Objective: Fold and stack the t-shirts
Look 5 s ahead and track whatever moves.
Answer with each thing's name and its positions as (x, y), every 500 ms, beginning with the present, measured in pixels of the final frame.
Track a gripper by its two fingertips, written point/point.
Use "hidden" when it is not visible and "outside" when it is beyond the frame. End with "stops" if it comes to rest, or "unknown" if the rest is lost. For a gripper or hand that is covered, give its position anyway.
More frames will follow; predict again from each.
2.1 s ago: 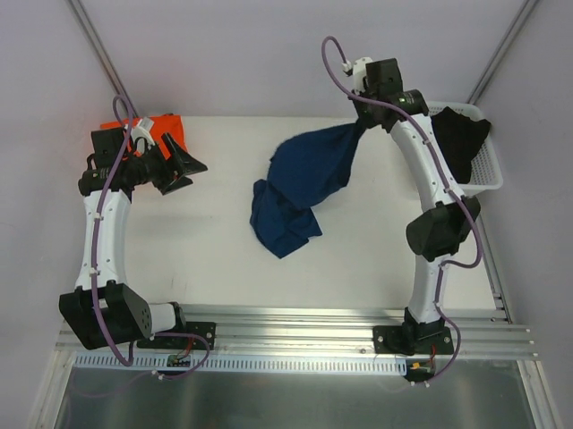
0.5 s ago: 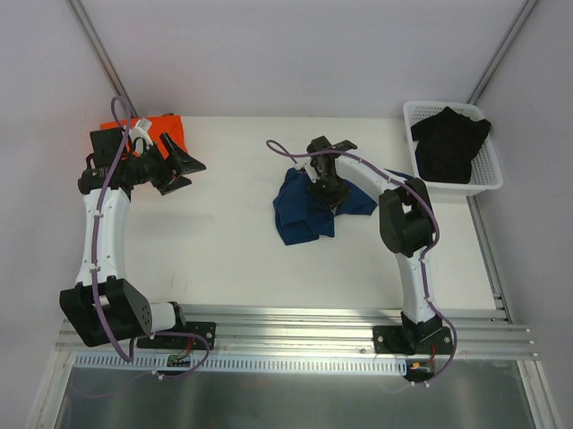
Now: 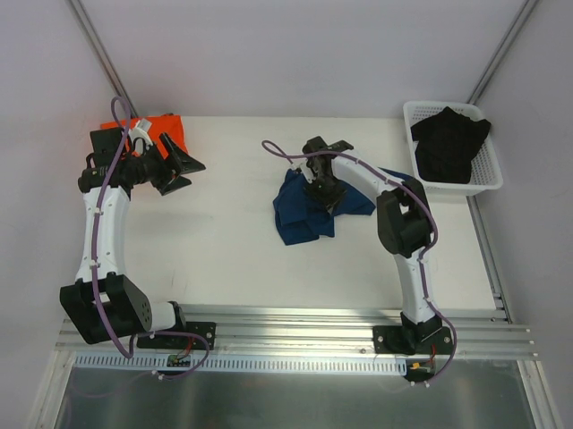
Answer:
robot's left gripper: (190, 179)/(203, 165) (190, 179)/(203, 165) (189, 179)/(202, 164) (189, 179)/(201, 164) (204, 182)/(217, 171) (232, 208)/(249, 201) (229, 198)/(246, 191) (225, 194)/(242, 186) stops
robot's right gripper: (330, 214)/(335, 209) (324, 217)/(329, 213) (330, 215)/(331, 214) (334, 210)/(334, 210) (331, 182)/(331, 182) (335, 183)/(347, 174) (334, 205)/(342, 200) (326, 213)/(332, 209) (329, 217)/(333, 214) (331, 197)/(331, 197) (331, 213)/(336, 208)

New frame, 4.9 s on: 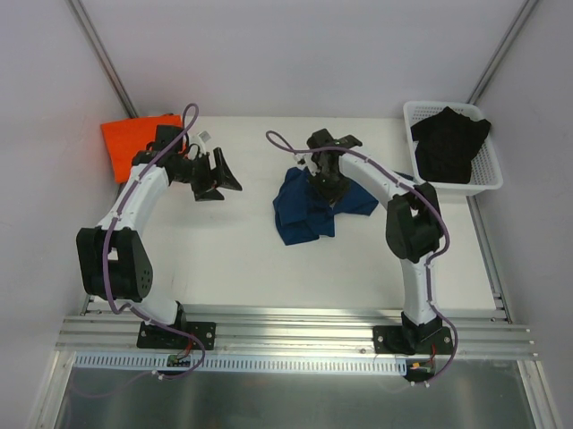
navy Mickey Mouse t-shirt: (328, 196) (328, 196) (328, 196) (328, 196) (328, 196) (328, 195) (329, 194) (329, 193) (332, 192) (332, 191) (308, 178)
robot's left gripper: (224, 196)/(241, 187) (222, 194)/(240, 185) (221, 193)/(238, 184) (220, 193)/(237, 184) (220, 193)/(238, 184) (232, 204)/(247, 196) (265, 205)/(278, 202) (296, 207)/(311, 210) (291, 211)/(308, 217) (293, 210)/(294, 211) (239, 139)/(240, 139)
robot's right gripper: (331, 208)/(338, 202) (328, 216)/(333, 212) (329, 213)/(333, 209) (331, 208)/(331, 208) (331, 183)/(331, 183) (337, 169)/(337, 169) (338, 157)/(338, 157) (340, 157)/(340, 157) (361, 142)/(361, 142) (363, 142)/(363, 142) (371, 128)/(371, 128)

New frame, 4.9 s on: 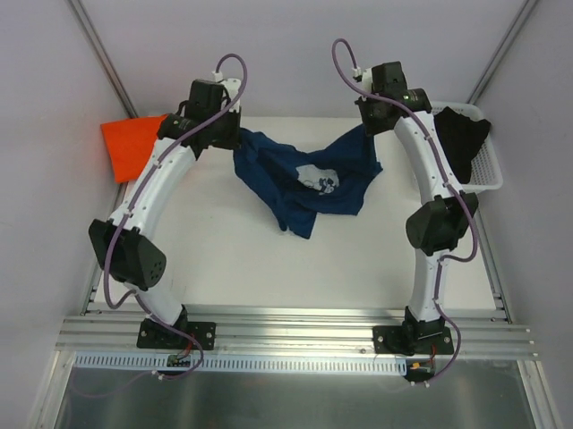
navy Mickey Mouse t-shirt: (309, 176) (304, 187) (299, 198) (296, 206) stops
robot's left gripper: (240, 142)/(241, 142) (235, 158)/(236, 158) (226, 171)/(228, 172) (237, 177)/(239, 177) (230, 174)/(248, 174) (230, 160)/(246, 160) (238, 172)/(253, 171) (241, 166)/(254, 165) (231, 166)/(242, 164) stops
robot's right gripper: (369, 131)/(369, 131) (379, 140)/(379, 140) (392, 167)/(392, 167) (367, 168)/(367, 168) (351, 172)/(351, 172) (344, 171)/(344, 171) stops

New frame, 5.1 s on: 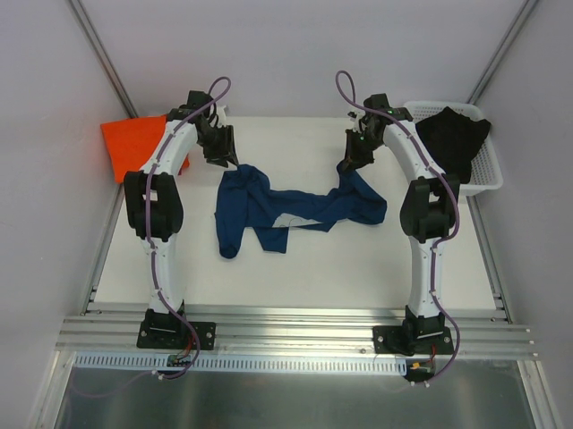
navy Mickey Mouse t-shirt: (295, 208) (295, 208) (295, 208) (295, 208) (295, 208) (295, 208) (295, 204) (296, 190) (301, 181) (311, 179) (309, 232)
robot's left gripper: (228, 165)/(238, 164) (230, 171)/(238, 170) (231, 171)/(239, 170) (231, 171)/(239, 169) (236, 170)/(242, 169) (241, 169)/(242, 169) (239, 161)/(240, 161) (225, 136)/(226, 136) (190, 106)/(192, 106) (168, 128)/(169, 129) (138, 158)/(139, 158)
robot's right gripper: (343, 172)/(343, 172) (343, 172)/(343, 172) (343, 172)/(343, 172) (343, 170)/(343, 170) (341, 169)/(341, 169) (341, 169)/(341, 169) (341, 160)/(341, 160) (358, 140)/(358, 140) (417, 118)/(417, 118) (437, 146)/(437, 146) (484, 188)/(484, 188)

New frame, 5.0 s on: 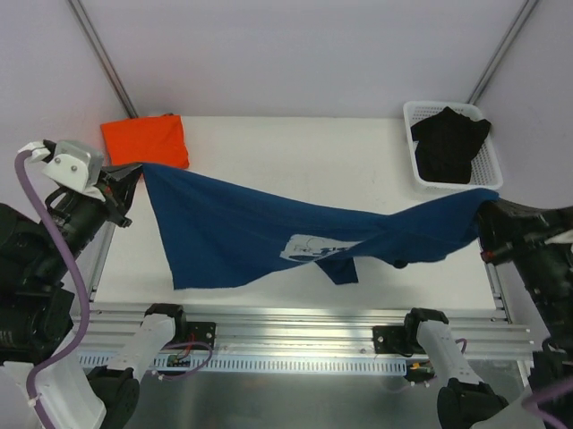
navy Mickey Mouse t-shirt: (309, 232) (319, 213) (316, 156) (317, 179) (320, 221) (315, 198) (306, 172) (300, 166) (311, 173) (315, 231) (307, 209)
robot's left gripper: (140, 159)/(142, 160) (168, 109)/(169, 110) (179, 94)/(180, 94) (136, 107)/(138, 107) (128, 110)/(129, 110) (178, 104)/(179, 104) (191, 108)/(192, 109) (193, 113)/(194, 113) (155, 127)/(156, 128) (148, 131)/(149, 132) (192, 138)/(193, 139)
robot's right gripper: (478, 187)/(478, 187) (492, 119)/(492, 119) (451, 88)/(451, 88) (502, 123)/(502, 123) (512, 137)/(512, 137) (462, 84)/(462, 84) (413, 107)/(413, 107) (396, 116)/(396, 116) (466, 144)/(466, 144) (490, 151)/(490, 151) (429, 104)/(429, 104)

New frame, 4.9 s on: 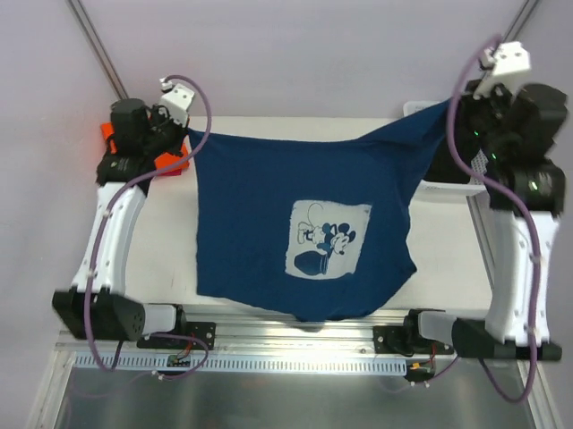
navy Mickey Mouse t-shirt: (309, 217) (300, 184) (295, 179) (298, 191) (307, 226) (300, 228) (304, 167) (322, 165) (320, 204) (306, 205) (302, 194)
robot's left gripper: (185, 129)/(186, 129) (192, 123)/(193, 124) (191, 137)/(192, 137) (164, 133)/(165, 134) (142, 154)/(144, 154) (130, 131)/(132, 132) (166, 69)/(168, 70) (125, 104)/(127, 105) (140, 105)/(142, 105) (194, 137)/(195, 137) (199, 131)/(200, 131)
robot's right gripper: (453, 101)/(453, 101) (402, 117)/(402, 117) (385, 122)/(385, 122) (426, 157)/(426, 157) (477, 184)/(477, 184) (480, 161)/(480, 161) (448, 77)/(448, 77) (507, 136)/(507, 136) (521, 133)/(521, 133) (418, 101)/(418, 101) (381, 138)/(381, 138)

